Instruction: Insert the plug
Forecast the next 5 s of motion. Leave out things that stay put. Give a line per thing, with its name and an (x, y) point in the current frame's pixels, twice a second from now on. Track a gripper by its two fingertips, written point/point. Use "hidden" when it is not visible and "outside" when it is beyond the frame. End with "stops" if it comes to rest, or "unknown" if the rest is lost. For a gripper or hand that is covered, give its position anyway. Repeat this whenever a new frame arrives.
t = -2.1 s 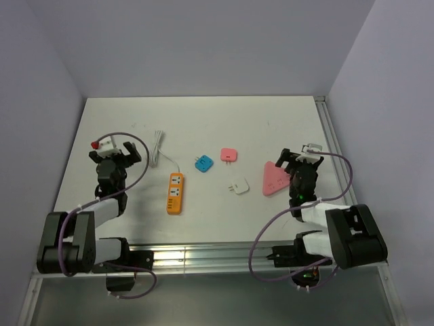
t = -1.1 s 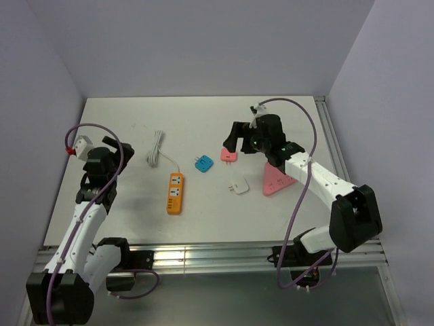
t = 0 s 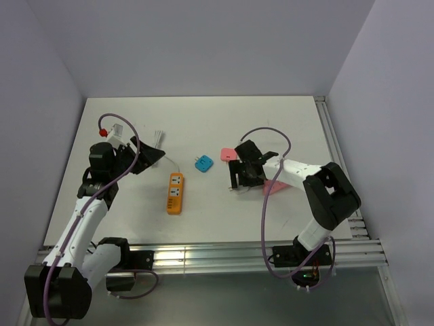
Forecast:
white plug adapter: (240, 186) (239, 185) (232, 178) (228, 178) (224, 182) (223, 182) (221, 180) (219, 179) (217, 179) (215, 181) (214, 184)
robot's left gripper: (153, 159)/(163, 152) (159, 157)/(168, 152) (184, 160)/(192, 159) (200, 168)/(207, 169) (212, 180)/(217, 185) (213, 180)/(217, 185) (215, 181)/(218, 185) (215, 184)/(215, 184) (213, 186)/(213, 186) (210, 186)/(210, 191) (208, 183)/(206, 193)
robot's right gripper: (233, 187)/(250, 185) (232, 184)/(245, 183) (235, 174)/(235, 174) (234, 176)/(235, 175) (230, 181)/(232, 180) (230, 179)/(232, 178) (229, 177)/(230, 176) (227, 177)/(228, 176) (220, 181)/(223, 177) (218, 183)/(218, 181) (217, 182)/(217, 181)

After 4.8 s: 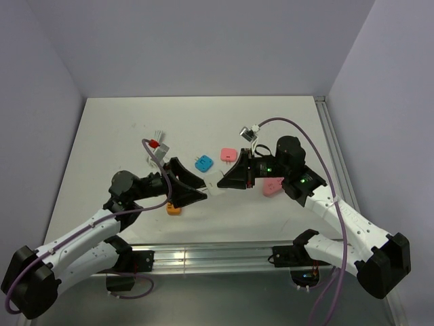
white plug adapter: (214, 183) (214, 184) (214, 185) (212, 184) (211, 184) (211, 184) (209, 181) (200, 165) (181, 161) (180, 168) (180, 173)
robot's left gripper: (208, 183)/(207, 194) (207, 188)/(207, 188) (206, 183)/(204, 196) (204, 181)/(205, 192) (206, 184)/(206, 185) (206, 183)/(206, 185) (201, 178)/(205, 189) (151, 161)/(169, 156) (120, 178)/(138, 162) (113, 179)/(129, 160) (111, 179)/(128, 160)
robot's right gripper: (218, 183)/(218, 182) (217, 183)/(217, 182) (217, 184)/(217, 183) (215, 184)/(216, 183) (213, 184)/(214, 183) (213, 183)/(214, 182) (212, 183)/(213, 182) (201, 165)/(203, 165) (176, 158)/(179, 159) (174, 159)/(178, 160) (178, 172)/(182, 172)

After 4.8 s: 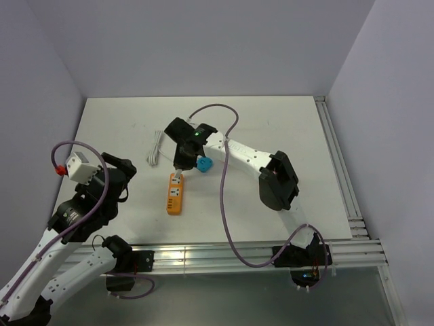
white plug adapter: (179, 171) (181, 176) (180, 177) (180, 177) (179, 177) (179, 177) (179, 179) (178, 179) stops
robot's right gripper: (178, 168)/(181, 169) (180, 176)/(184, 176) (181, 176)/(184, 177) (178, 174)/(182, 174) (178, 174)/(182, 175) (178, 175)/(182, 176) (179, 177)/(182, 177) (178, 178)/(181, 178) (177, 177)/(181, 177) (174, 177)/(178, 177) (170, 177)/(179, 178)

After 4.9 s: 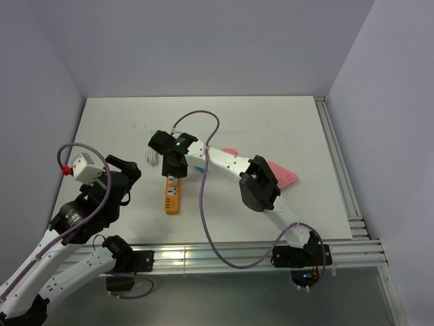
robot's left gripper: (117, 181)/(134, 163) (117, 182)/(134, 164) (117, 182)/(134, 164) (117, 183)/(133, 165) (116, 185)/(133, 166) (119, 183)/(136, 166) (133, 172)/(152, 163) (143, 167)/(163, 162) (145, 166)/(164, 161) (146, 167)/(165, 162) (148, 169)/(166, 164)
robot's right gripper: (169, 176)/(178, 177) (168, 176)/(177, 177) (166, 178)/(176, 178) (163, 177)/(172, 177) (168, 178)/(179, 179) (173, 157)/(189, 157) (195, 157)/(214, 150) (197, 163)/(214, 154) (197, 166)/(210, 159) stops

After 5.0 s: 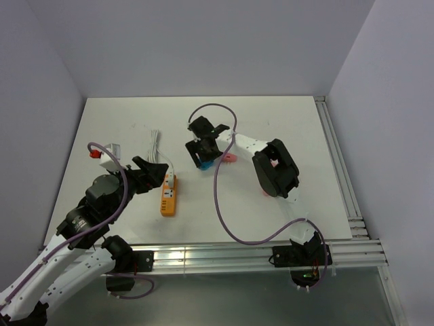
blue plug adapter: (205, 162) (206, 166) (210, 167) (214, 190) (214, 194) (213, 195) (212, 196) (208, 194) (200, 184) (184, 178) (182, 177)
robot's left gripper: (148, 169)/(166, 164) (152, 172)/(169, 166) (164, 172)/(181, 167) (188, 172)/(203, 170) (194, 183)/(206, 181) (199, 188)/(209, 185) (202, 191)/(210, 188) (208, 195)/(213, 194) (205, 188)/(206, 187) (179, 175)/(180, 175) (178, 175)/(179, 175)
robot's right gripper: (198, 166)/(212, 159) (198, 170)/(211, 163) (205, 168)/(218, 161) (211, 196)/(221, 185) (210, 201)/(219, 189) (210, 201)/(219, 189) (209, 203)/(218, 190) (208, 204)/(218, 191) (207, 200)/(218, 187) (236, 164)/(257, 165) (260, 152)/(278, 162)

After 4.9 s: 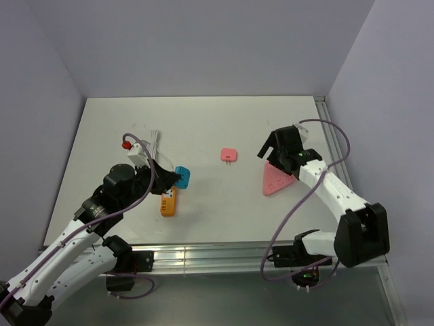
blue plug adapter: (182, 177) (183, 179) (185, 179) (191, 182) (197, 179) (201, 172) (201, 167) (202, 168) (203, 169) (217, 166) (261, 163)
pink triangular power strip: (277, 179) (277, 179) (274, 186) (272, 190) stops
robot's left gripper: (178, 175)/(178, 175) (179, 176)/(179, 176) (181, 176)/(182, 176) (185, 178)/(185, 178) (197, 178)/(197, 178) (196, 168)/(196, 168) (195, 165)/(195, 165) (196, 165)/(196, 165) (198, 167)/(198, 167) (186, 170)/(192, 168) (181, 174)/(193, 172)
robot's right gripper: (261, 155)/(280, 165) (257, 145)/(276, 152) (251, 164)/(268, 170) (234, 174)/(252, 176) (228, 168)/(242, 167) (219, 179)/(223, 176) (215, 177)/(217, 173) (210, 170)/(212, 168) (205, 168)/(205, 167) (215, 163)/(217, 163) (264, 162)/(267, 163)

